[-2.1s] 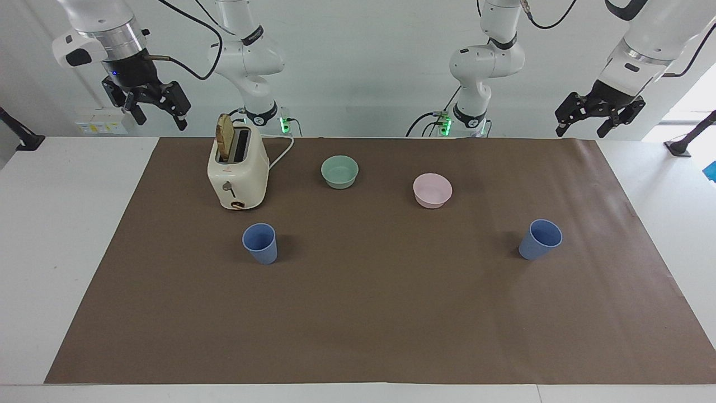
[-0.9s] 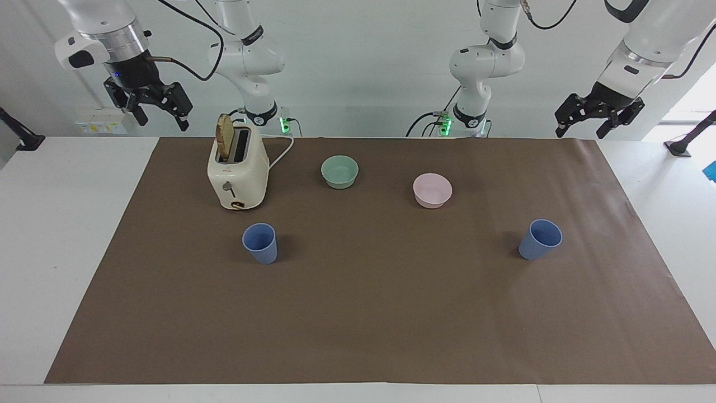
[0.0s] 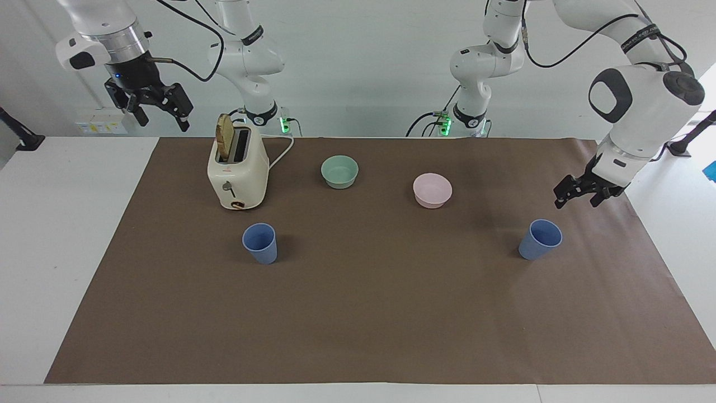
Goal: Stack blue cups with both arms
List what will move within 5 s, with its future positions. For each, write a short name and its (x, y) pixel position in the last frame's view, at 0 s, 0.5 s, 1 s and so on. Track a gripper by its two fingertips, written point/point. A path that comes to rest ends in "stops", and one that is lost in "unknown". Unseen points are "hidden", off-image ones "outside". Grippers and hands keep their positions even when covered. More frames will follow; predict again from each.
blue cup: (540, 240) (540, 240) (540, 240) (540, 240) (541, 240) (524, 236) (491, 229) (440, 221) (417, 219) (404, 223) (400, 225)
robot's left gripper: (559, 207)/(591, 205) (550, 224)/(582, 222) (548, 235)/(579, 233) (541, 239)/(569, 237) (551, 240)/(554, 240) (551, 235)/(552, 235) (498, 229)/(499, 229) (449, 218)/(451, 218) (428, 220)/(430, 220) (416, 225)/(418, 225) (411, 225)/(412, 225)

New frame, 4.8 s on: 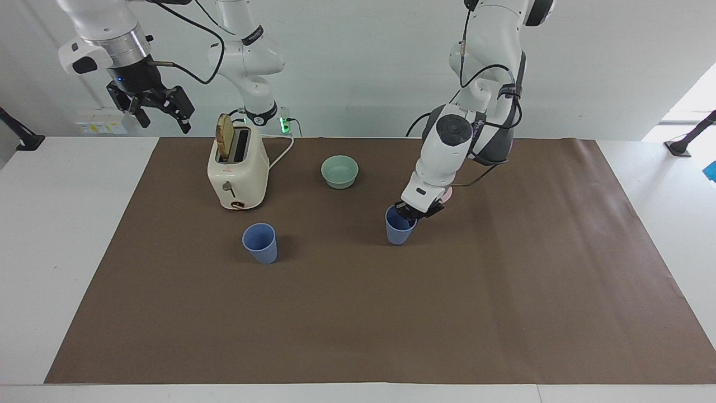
blue cup: (261, 243) (261, 243) (261, 243) (261, 243) (261, 243) (261, 243) (261, 243) (261, 243) (261, 243) (265, 240) (281, 215)
robot's left gripper: (410, 224)/(412, 224) (410, 227)/(413, 227) (400, 227)/(425, 224) (418, 207)/(450, 204) (475, 180)/(510, 178) (541, 164)/(578, 162) (548, 136)/(587, 135) (554, 136)/(592, 133) stops
robot's right gripper: (148, 125)/(186, 130) (148, 125)/(186, 130) (148, 126)/(186, 131) (159, 149)/(197, 153) (185, 196)/(224, 198) (220, 231)/(255, 227) (225, 241)/(258, 235) (235, 245)/(254, 242) (242, 246)/(254, 244) (249, 244)/(251, 243) (264, 215)/(266, 215)

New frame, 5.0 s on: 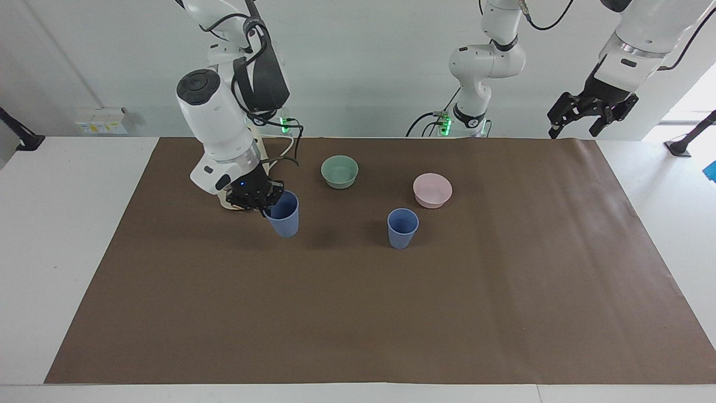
blue cup: (282, 213) (331, 200) (362, 194) (404, 203) (409, 209) (409, 212) stops
robot's right gripper: (267, 214)/(268, 214) (316, 200)/(318, 199) (346, 192)/(348, 192) (391, 200)/(392, 200) (392, 207)/(394, 207) (393, 209)/(394, 209) stops

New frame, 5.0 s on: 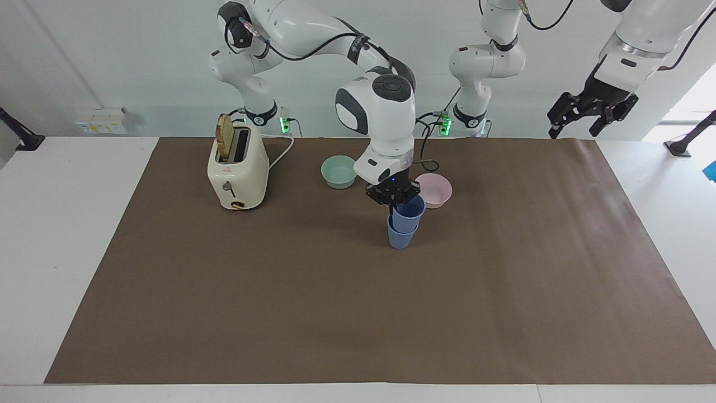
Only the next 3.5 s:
robot's right gripper: (391, 213)/(393, 212) (390, 215)/(392, 215) (382, 215)/(400, 214) (353, 214)/(389, 214) (277, 200)/(317, 203) (240, 162)/(281, 168) (183, 132)/(224, 139) (153, 105)/(195, 109)

